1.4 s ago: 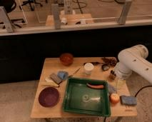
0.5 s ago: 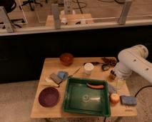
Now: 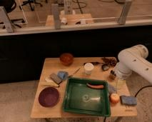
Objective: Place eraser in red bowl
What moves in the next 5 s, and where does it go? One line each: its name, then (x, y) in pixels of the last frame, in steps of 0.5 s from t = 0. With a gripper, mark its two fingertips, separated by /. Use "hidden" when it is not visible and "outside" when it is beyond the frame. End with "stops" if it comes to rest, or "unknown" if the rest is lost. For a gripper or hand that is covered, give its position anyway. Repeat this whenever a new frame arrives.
robot's right gripper: (117, 89)/(112, 72) (117, 89)/(112, 72) (116, 89)/(112, 71) (102, 83)/(102, 66) (91, 82)/(90, 65) (90, 81)/(90, 64) (79, 79)/(77, 61) (75, 79)/(73, 60) (73, 83)/(71, 65) (71, 93)/(68, 78) (66, 97)/(65, 83)

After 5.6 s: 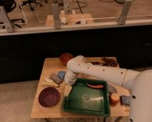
gray eraser: (56, 79) (56, 79) (56, 79) (55, 79) (55, 79) (55, 79) (55, 79) (55, 78) (55, 78) (55, 74) (55, 74)
purple bowl: (49, 97) (49, 97) (49, 96) (50, 97) (49, 99) (47, 101) stops
peeled banana: (51, 83) (51, 83) (51, 83) (51, 83) (51, 83) (51, 83) (51, 83) (50, 83) (50, 83) (49, 87) (49, 87)
robot's right gripper: (65, 96)/(64, 82) (62, 93)/(62, 79) (59, 92)/(59, 78) (58, 91)/(58, 77) (59, 90)/(59, 76) (59, 88)/(60, 75) (59, 89)/(60, 76) (58, 90)/(59, 77) (58, 87)/(59, 79) (58, 83)/(58, 81) (58, 86)/(59, 79)

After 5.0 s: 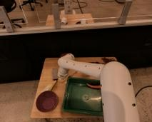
light blue cup: hidden hidden (63, 70) (63, 70) (63, 70) (63, 70) (63, 69) (64, 67) stops
robot's right gripper: (58, 86)/(59, 79) (57, 85)/(60, 76) (58, 85)/(60, 76) (59, 86)/(61, 76) (58, 85)/(61, 75) (57, 83)/(60, 74) (57, 82)/(60, 72) (56, 81)/(60, 72) (56, 80)/(60, 72) (55, 80)/(60, 71) (54, 80)/(60, 72)

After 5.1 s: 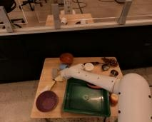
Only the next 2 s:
gray eraser: (55, 74) (55, 73) (55, 74) (54, 73) (55, 71)
robot's right gripper: (54, 80)/(59, 72) (56, 79)/(58, 75) (57, 77)/(57, 76) (57, 76)/(57, 76) (57, 75)/(57, 74)

